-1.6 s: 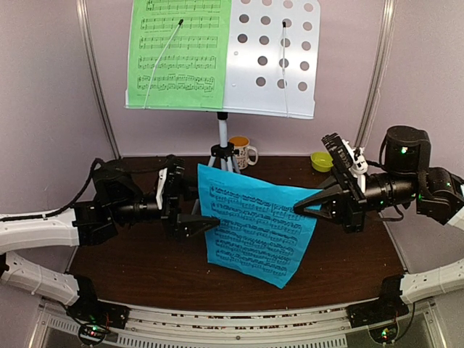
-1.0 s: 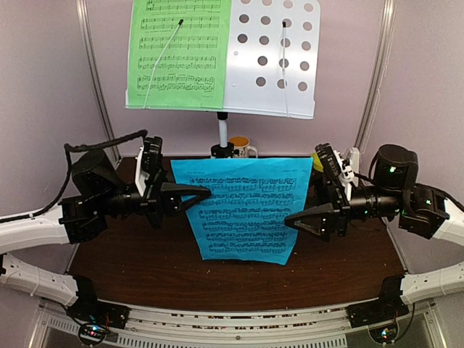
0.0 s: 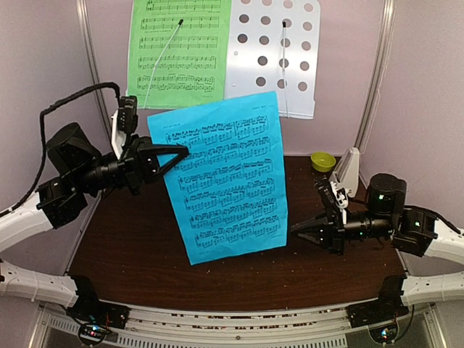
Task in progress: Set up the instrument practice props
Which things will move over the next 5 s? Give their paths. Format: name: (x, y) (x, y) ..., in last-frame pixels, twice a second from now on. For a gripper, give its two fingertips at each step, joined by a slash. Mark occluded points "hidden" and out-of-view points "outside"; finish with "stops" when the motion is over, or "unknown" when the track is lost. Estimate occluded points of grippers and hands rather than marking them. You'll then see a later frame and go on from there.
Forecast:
blue sheet music: (223, 178) (228, 165) (234, 150) (247, 109) (247, 73) (236, 29) (228, 30) (223, 30) (221, 30) (223, 29) (241, 28)
robot's left gripper: (187, 149)/(187, 149) (181, 118)/(181, 119) (196, 126)/(196, 127) (189, 108)/(190, 116) (184, 63)/(184, 63) (179, 16)/(179, 16) (179, 22)/(179, 21) (176, 21)/(176, 21) (176, 21)/(176, 21) (179, 21)/(179, 21) (202, 21)/(202, 21)
robot's right gripper: (291, 234)/(291, 231) (301, 169)/(305, 146) (284, 135)/(285, 132) (302, 98)/(302, 98) (308, 49)/(309, 49) (289, 7)/(291, 8) (296, 16)/(312, 23) (286, 38)/(302, 47) (278, 45)/(286, 50) (283, 45)/(283, 46) (281, 43)/(282, 43)

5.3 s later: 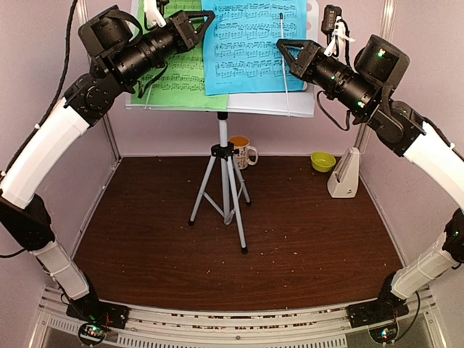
blue sheet music: (254, 27) (260, 29) (263, 25) (267, 36) (270, 46) stops
green sheet music: (183, 48) (178, 44) (171, 40) stops
robot's left gripper: (213, 16)/(213, 16) (231, 32)/(231, 32) (220, 11)/(221, 11) (235, 30)/(235, 30) (231, 30)/(239, 31) (210, 21)/(224, 23) (160, 35)/(175, 38) (115, 101)/(131, 101) (123, 146)/(146, 140) (124, 155)/(147, 149) (124, 158)/(148, 152)
robot's right gripper: (280, 42)/(281, 43) (281, 43)/(281, 43) (280, 43)/(281, 43) (279, 43)/(280, 43) (276, 42)/(286, 46) (295, 38)/(307, 43) (313, 54)/(328, 59) (324, 120)/(341, 120) (336, 150)/(361, 159) (341, 139)/(365, 151) (344, 140)/(365, 153)

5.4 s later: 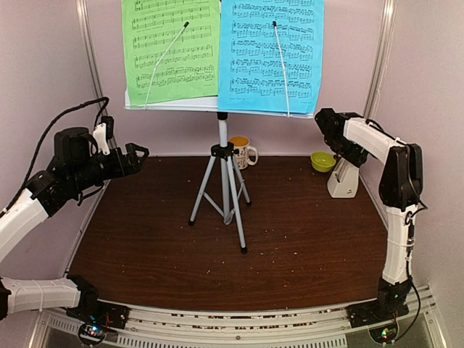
white metronome: (344, 176) (347, 177) (348, 180) (345, 181) (332, 182) (331, 182) (330, 182) (326, 188) (321, 195) (307, 218) (290, 244)
robot's left gripper: (124, 158)/(148, 152) (121, 157)/(145, 151) (120, 157)/(144, 151) (123, 158)/(147, 154) (125, 157)/(149, 153) (126, 157)/(150, 153) (124, 155)/(148, 152) (129, 161)/(151, 162) (160, 182)/(176, 197) (205, 222)/(215, 244) (226, 244)/(235, 275)
robot's right gripper: (349, 148)/(366, 161) (351, 151)/(363, 160) (351, 157)/(362, 163) (345, 160)/(356, 165) (332, 162)/(344, 165) (320, 160)/(344, 164) (324, 159)/(345, 166) (327, 163)/(343, 167) (322, 174)/(338, 176) (311, 198)/(325, 198) (297, 227)/(305, 220)

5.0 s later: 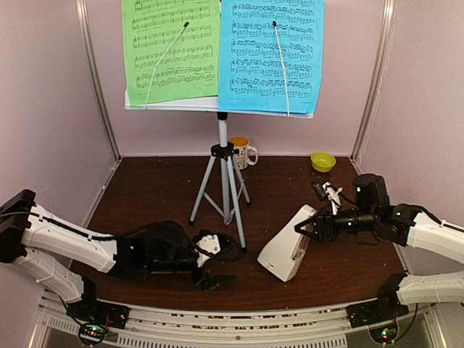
white metronome: (289, 246) (278, 248) (270, 248) (270, 246) (273, 244) (281, 242) (284, 240) (274, 241) (273, 241) (273, 241) (269, 243)
robot's left gripper: (228, 245)/(236, 277) (232, 248)/(241, 284) (232, 246)/(246, 277) (239, 248)/(252, 276) (246, 250)/(254, 265) (236, 236)/(251, 263) (227, 224)/(246, 251) (223, 219)/(243, 245) (218, 216)/(239, 242) (232, 233)/(242, 250) (229, 225)/(243, 247)
robot's right gripper: (296, 228)/(303, 221) (287, 236)/(289, 222) (275, 235)/(282, 224) (276, 230)/(285, 219) (277, 229)/(287, 218) (289, 223)/(302, 215) (282, 222)/(301, 217) (267, 220)/(291, 218) (267, 213)/(298, 213) (302, 225)/(314, 227) (287, 246)/(295, 246)

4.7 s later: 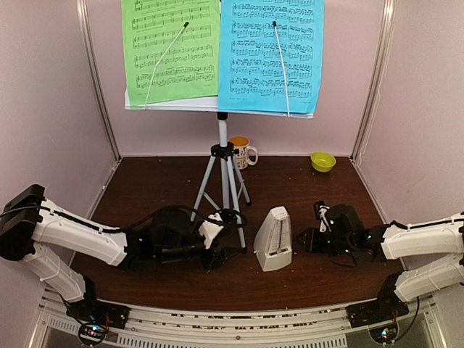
white metronome: (273, 241) (265, 245) (258, 250) (258, 250) (260, 246) (263, 238) (265, 225) (267, 227) (269, 225) (271, 225) (273, 224)
robot's left gripper: (232, 232)/(242, 249) (230, 218)/(249, 242) (244, 222)/(268, 242) (252, 224)/(276, 241) (258, 227)/(276, 240) (265, 208)/(285, 225) (265, 202)/(284, 219) (268, 203)/(286, 222) (271, 201)/(289, 220) (271, 200)/(290, 219) (268, 201)/(287, 221)
robot's right gripper: (297, 238)/(306, 239) (279, 256)/(287, 256) (275, 256)/(284, 255) (289, 251)/(301, 249) (292, 254)/(304, 251) (299, 247)/(310, 244) (284, 249)/(296, 243) (277, 242)/(287, 239) (282, 240)/(287, 238) (286, 237)/(287, 236) (291, 232)/(291, 232)

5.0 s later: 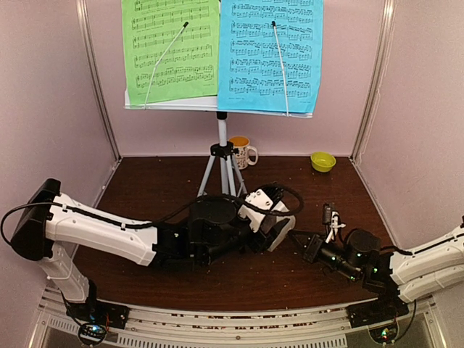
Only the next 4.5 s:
white metronome: (273, 224) (274, 223) (269, 233) (275, 255) stops
robot's left gripper: (269, 200)/(288, 220) (268, 201)/(286, 222) (270, 208)/(286, 227) (280, 231)/(292, 249) (279, 224)/(295, 250) (268, 222)/(281, 243) (270, 224)/(280, 240) (271, 225)/(281, 240) (274, 227)/(280, 238) (272, 229)/(278, 240)
robot's right gripper: (291, 232)/(291, 232) (293, 232)/(293, 232) (300, 229)/(309, 231) (305, 230)/(325, 229) (299, 220)/(319, 217) (281, 225)/(302, 223) (280, 226)/(300, 226) stops

